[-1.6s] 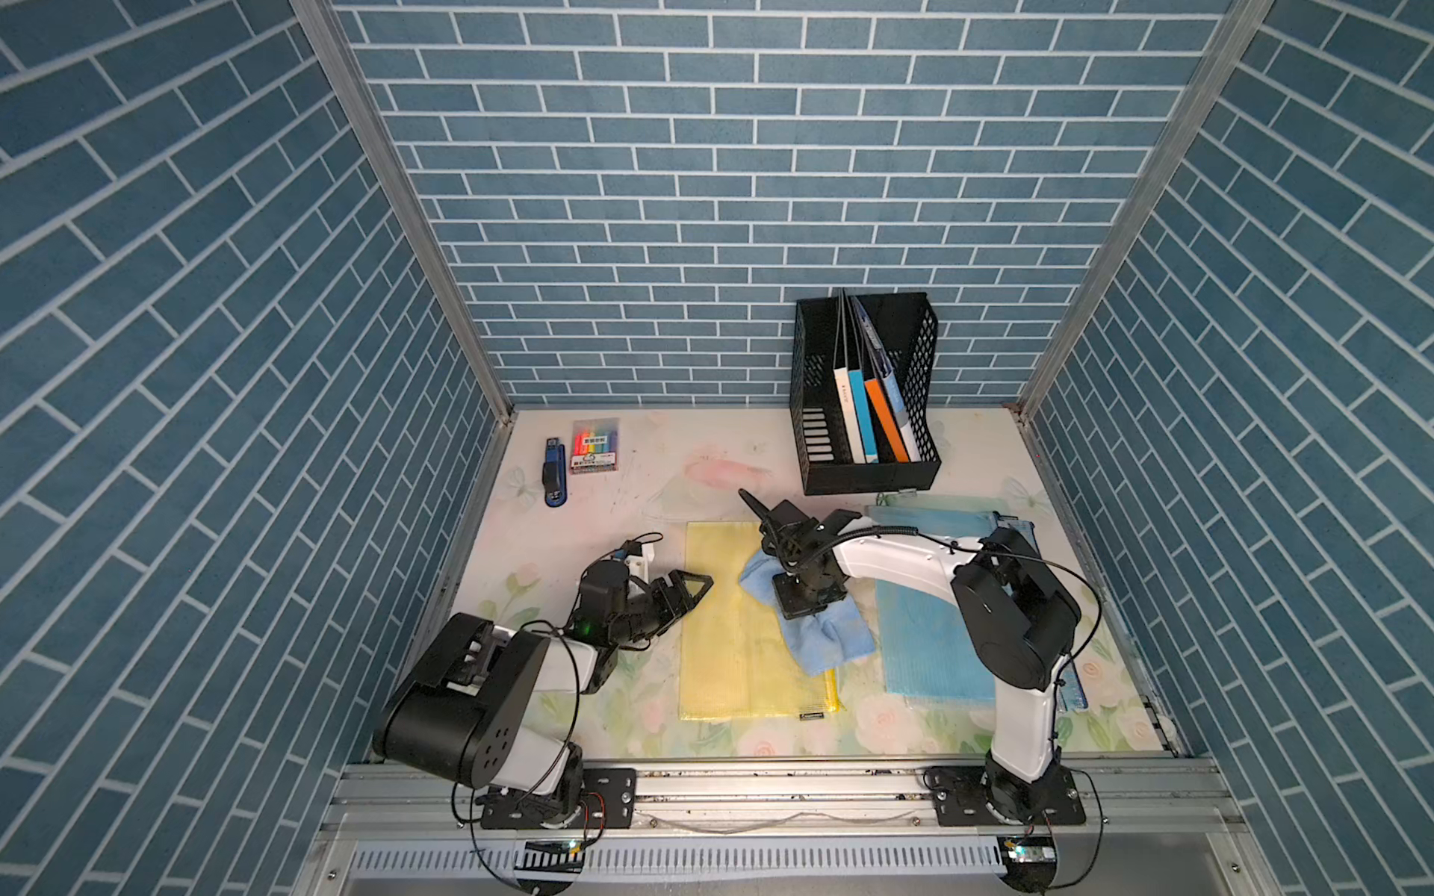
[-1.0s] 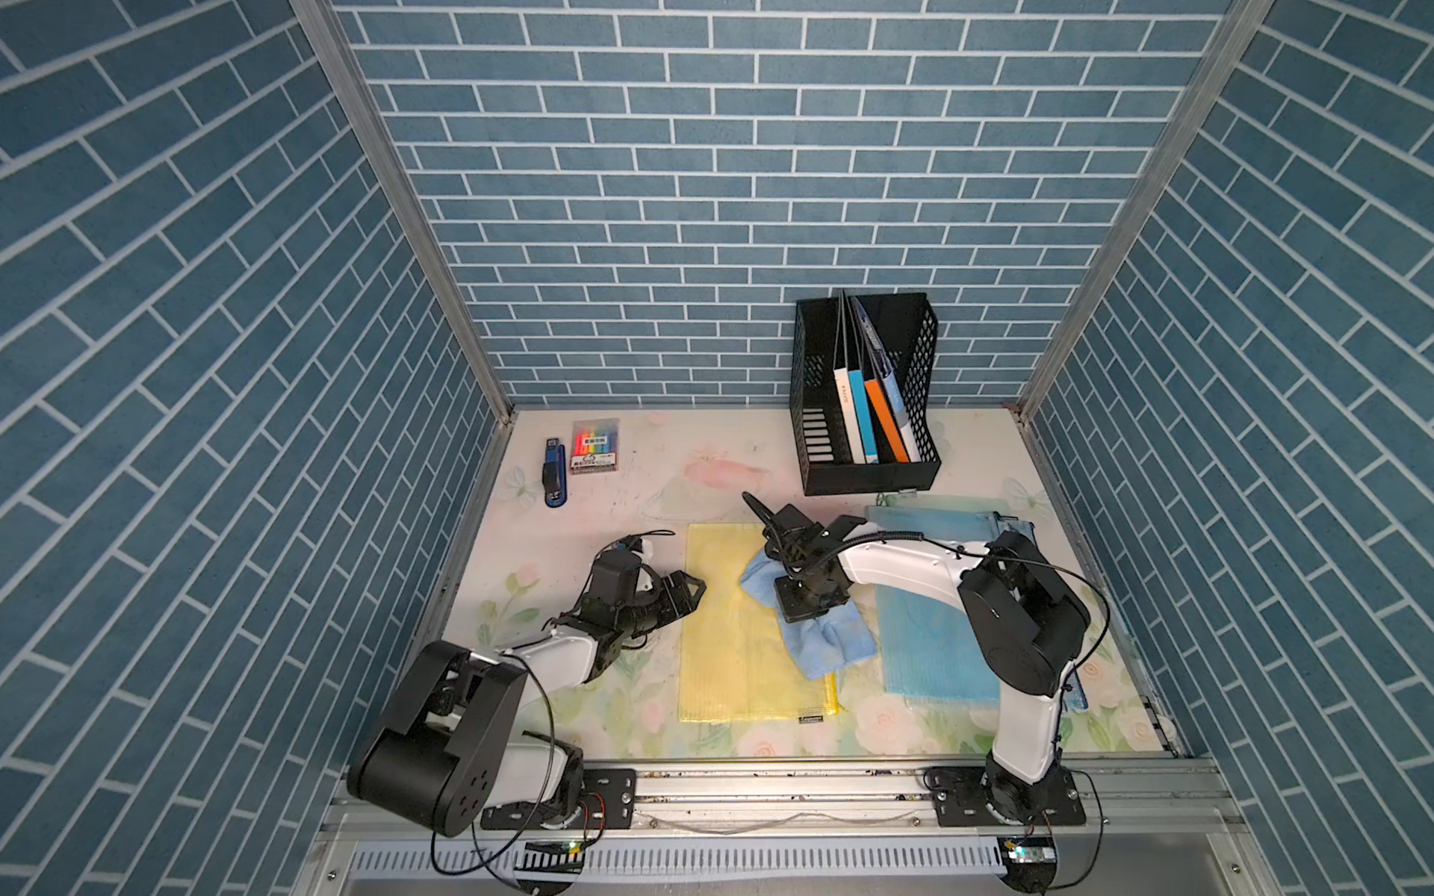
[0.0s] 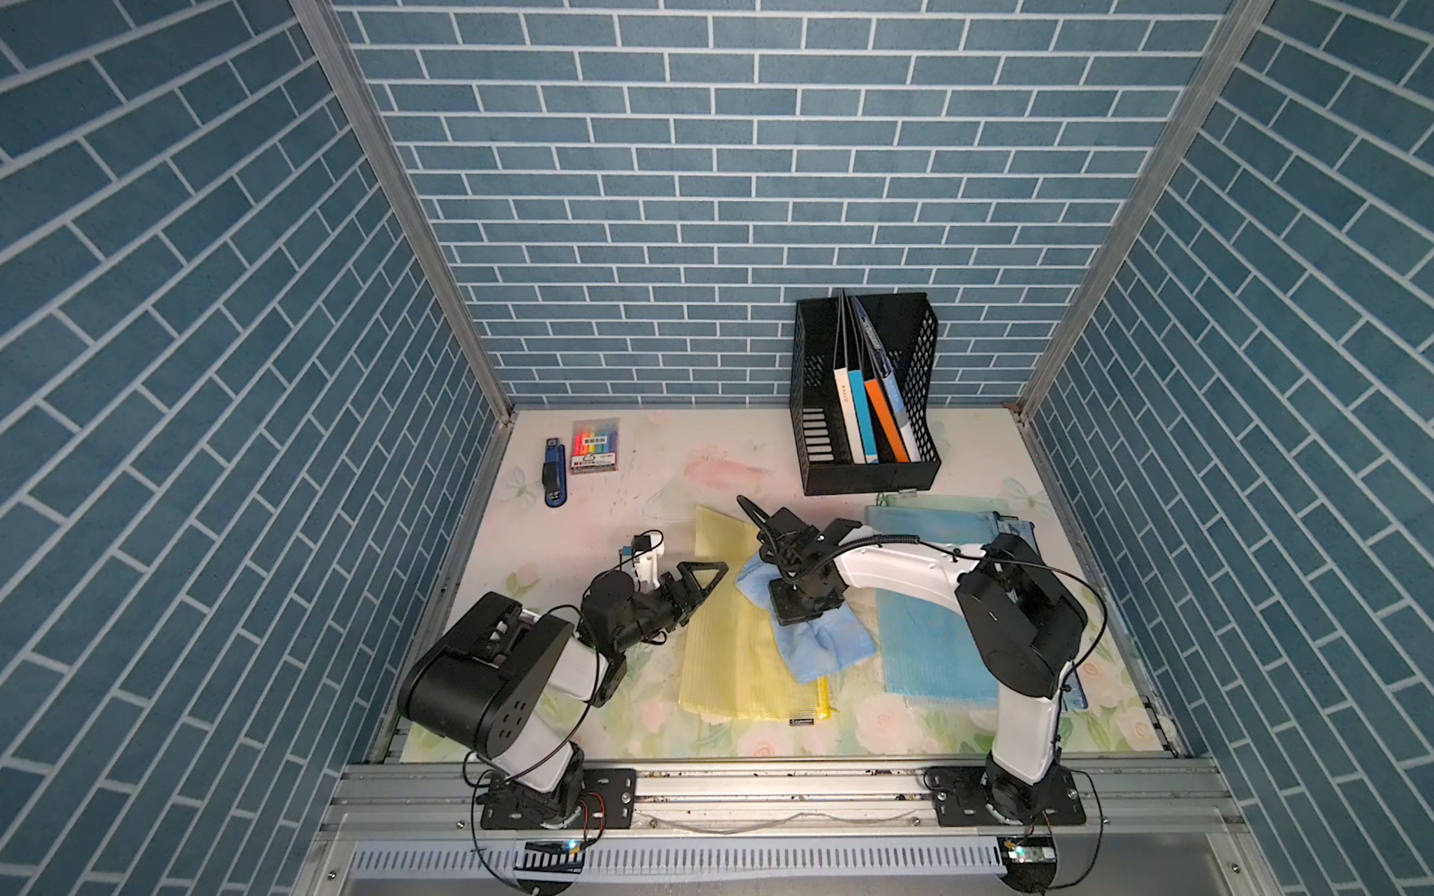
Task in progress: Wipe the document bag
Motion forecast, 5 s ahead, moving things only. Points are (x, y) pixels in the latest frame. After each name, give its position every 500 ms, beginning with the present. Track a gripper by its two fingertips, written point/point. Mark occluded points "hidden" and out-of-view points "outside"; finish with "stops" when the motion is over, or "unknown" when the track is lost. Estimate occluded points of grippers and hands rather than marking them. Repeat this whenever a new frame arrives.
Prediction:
light blue cloth: (809, 620) (808, 622) (794, 620) (755, 611) (759, 601) (769, 589) (753, 589) (807, 600) (800, 622) (793, 645) (787, 668)
robot's left gripper: (713, 587)/(726, 569) (716, 580)/(723, 573) (710, 598)/(710, 598) (707, 610)/(708, 609) (705, 612)/(706, 611) (708, 610)/(708, 609) (707, 610)/(708, 610) (707, 607)/(708, 607) stops
robot's right gripper: (789, 618)/(790, 618) (788, 618)/(789, 618) (788, 620)/(789, 620) (713, 604)/(714, 604) (766, 591)/(767, 591) (730, 578)/(730, 578) (734, 584)/(735, 584) (792, 596)/(793, 596) (748, 636)/(749, 636) (802, 622)/(803, 622) (754, 663)/(755, 663)

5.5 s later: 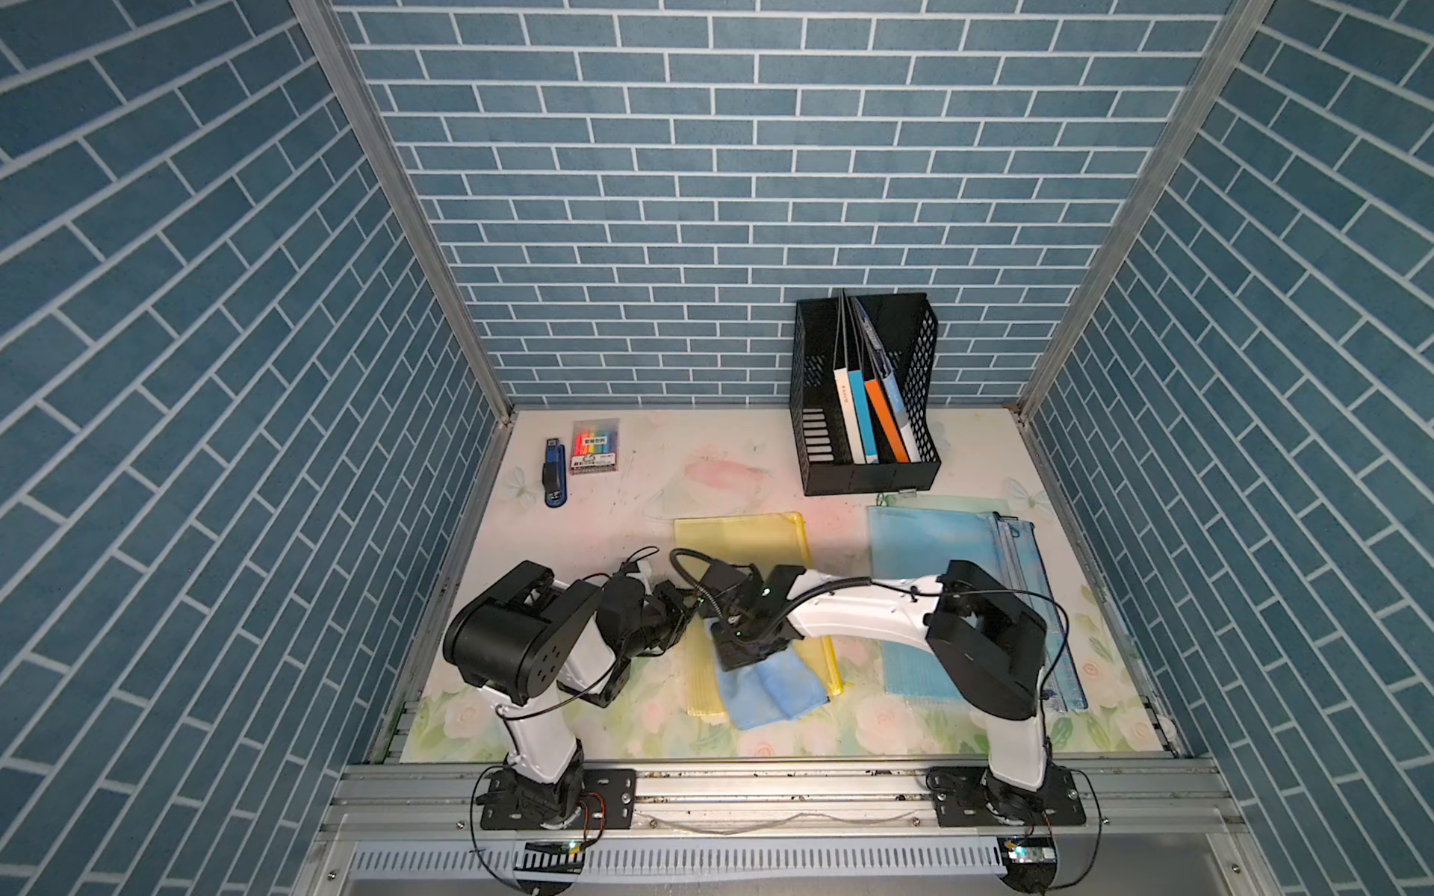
yellow mesh document bag: (751, 612) (753, 610) (757, 610) (760, 613) (761, 612) (762, 617) (760, 618) (758, 617) (757, 619) (760, 610) (770, 588)
light blue cloth: (760, 668) (799, 659) (798, 650) (766, 629) (797, 585) (767, 592) (791, 621) (771, 653) (794, 645) (825, 565) (881, 544)
robot's left gripper: (704, 595)/(704, 594) (704, 596)/(704, 595) (709, 594)/(710, 593) (710, 595)/(710, 595) (711, 601)/(711, 601) (711, 601)/(712, 600) (710, 598)/(710, 598) (708, 597)/(709, 596) (709, 598)/(710, 598) (716, 574)/(717, 574) (743, 546)/(743, 545)
robot's right gripper: (737, 655)/(738, 654) (711, 680)/(712, 679) (814, 641)/(815, 641) (744, 620)/(745, 620) (804, 575)/(805, 575) (736, 587)/(737, 587) (794, 605)/(795, 605) (717, 650)/(718, 650) (806, 636)/(807, 636) (821, 537)/(822, 537) (885, 532)/(886, 532)

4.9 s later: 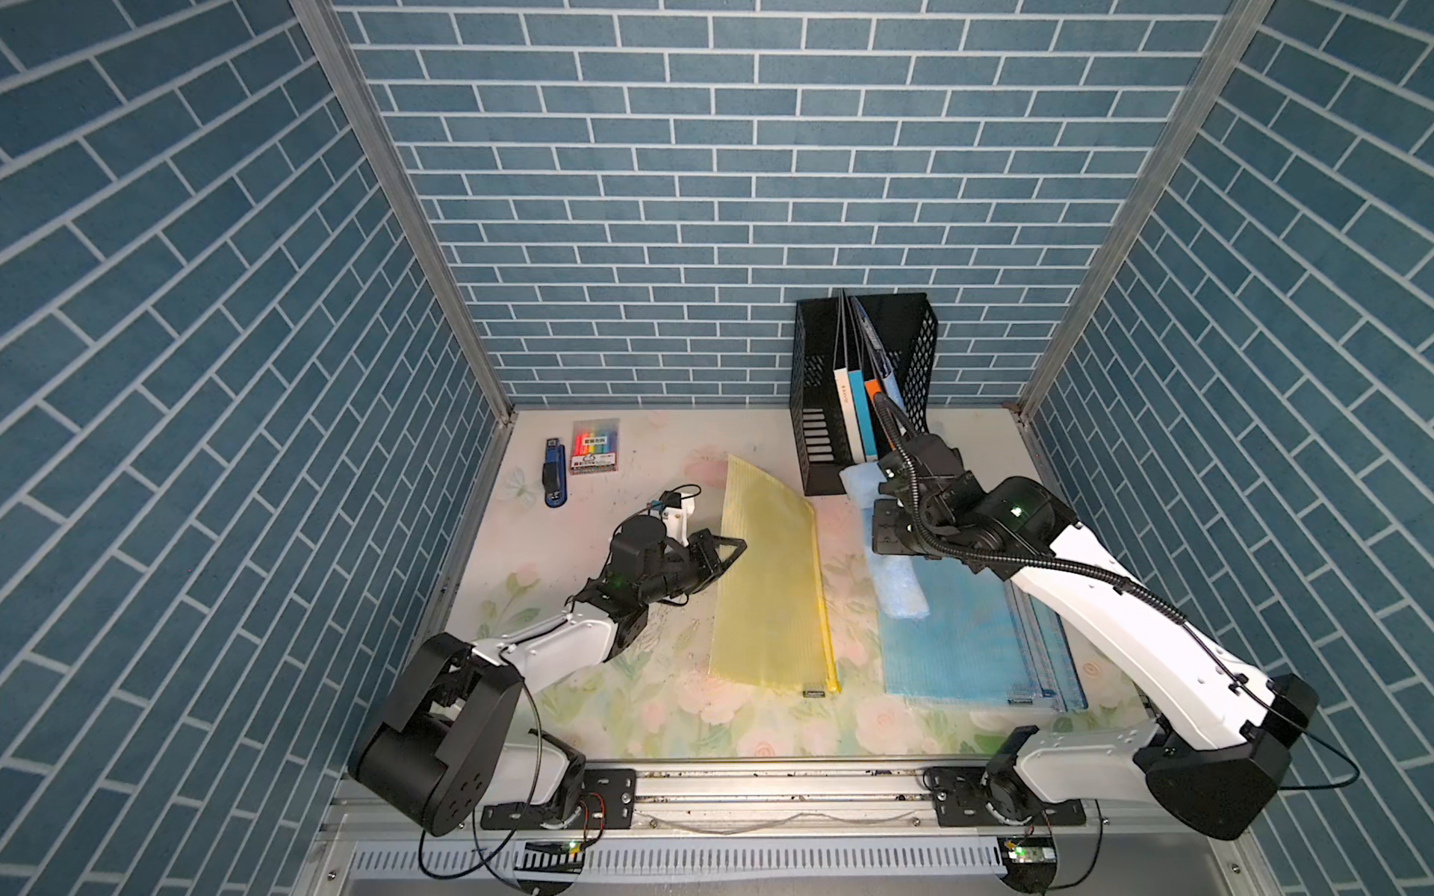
yellow mesh document bag: (771, 585) (765, 600) (760, 615) (754, 615) (785, 578) (885, 534) (956, 556) (949, 597) (942, 605) stops
light blue cloth: (887, 540) (855, 562) (822, 585) (829, 551) (902, 512) (1014, 526) (1055, 544) (1037, 556) (1017, 561) (1000, 564) (993, 559)
robot's left gripper: (744, 545)/(745, 545) (736, 561)/(737, 560) (726, 584)/(726, 584) (713, 584)/(714, 583) (763, 542)/(764, 541) (892, 510)/(892, 509) (965, 507)/(965, 506) (907, 570)/(908, 570) (890, 577)/(890, 577) (879, 588)/(895, 564) (847, 572)/(887, 550)
robot's right gripper: (886, 524)/(887, 524) (846, 554)/(847, 554) (774, 586)/(775, 585) (816, 559)/(817, 559) (905, 499)/(907, 499) (1032, 512)/(1034, 512) (1081, 521)/(1083, 521) (1050, 536)/(1052, 537) (1029, 546)/(1031, 546) (1008, 545)/(1010, 545) (1001, 542)/(1003, 542)

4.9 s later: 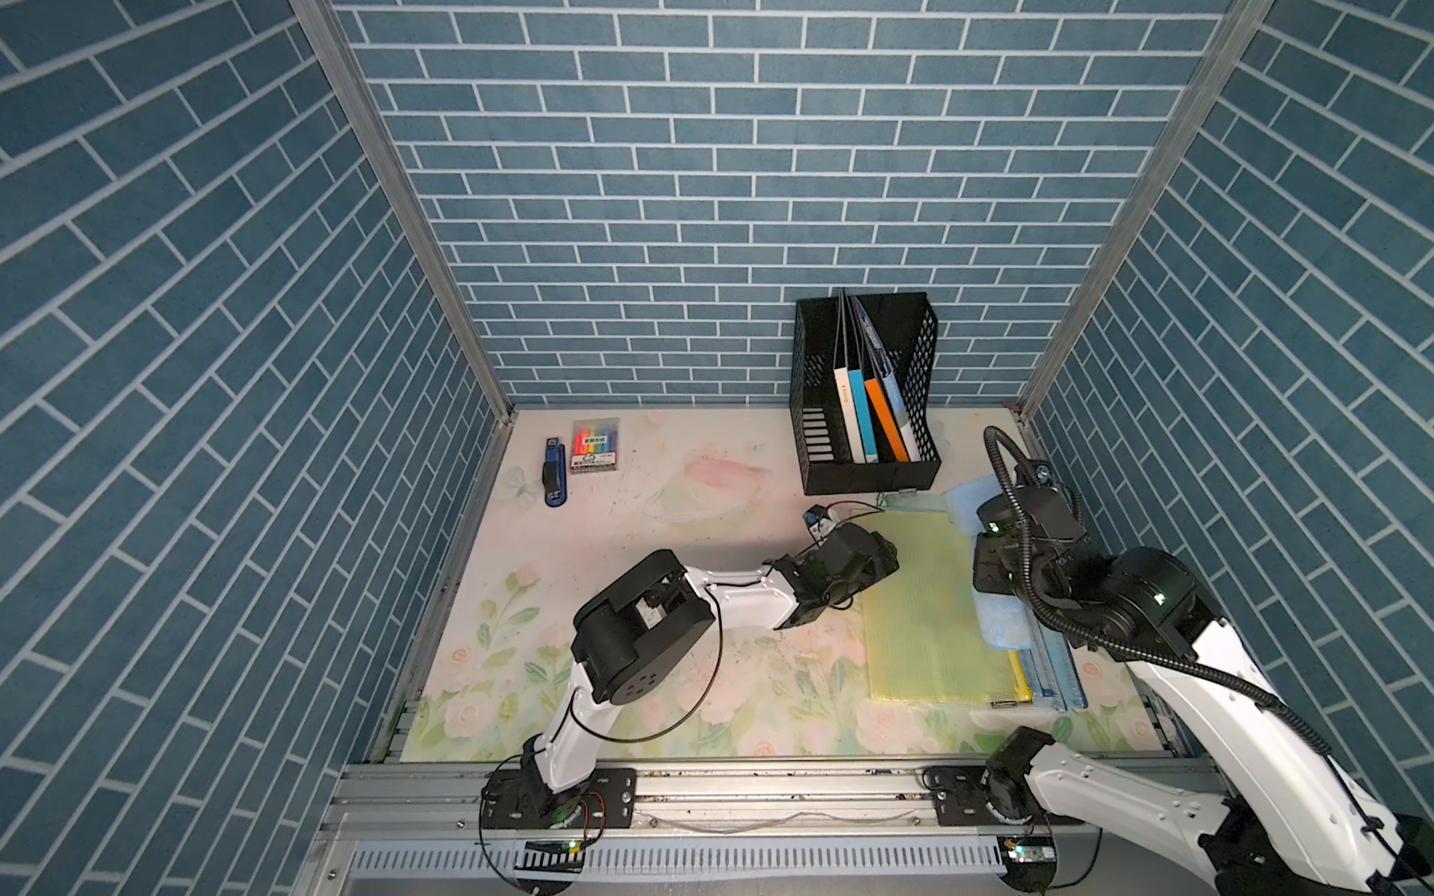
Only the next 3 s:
light blue cloth: (995, 560) (976, 561) (902, 577) (790, 579) (757, 576) (744, 578) (744, 578)
robot's left gripper: (857, 571)/(894, 548) (804, 565)/(850, 549) (704, 537)/(739, 526) (617, 561)/(650, 548) (610, 565)/(648, 550) (602, 557)/(647, 541) (544, 548)/(601, 532)
robot's right gripper: (1001, 543)/(1002, 543) (990, 543)/(991, 544) (918, 560)/(920, 560) (780, 551)/(782, 551) (724, 552)/(774, 538) (758, 560)/(810, 543) (941, 528)/(1001, 533)

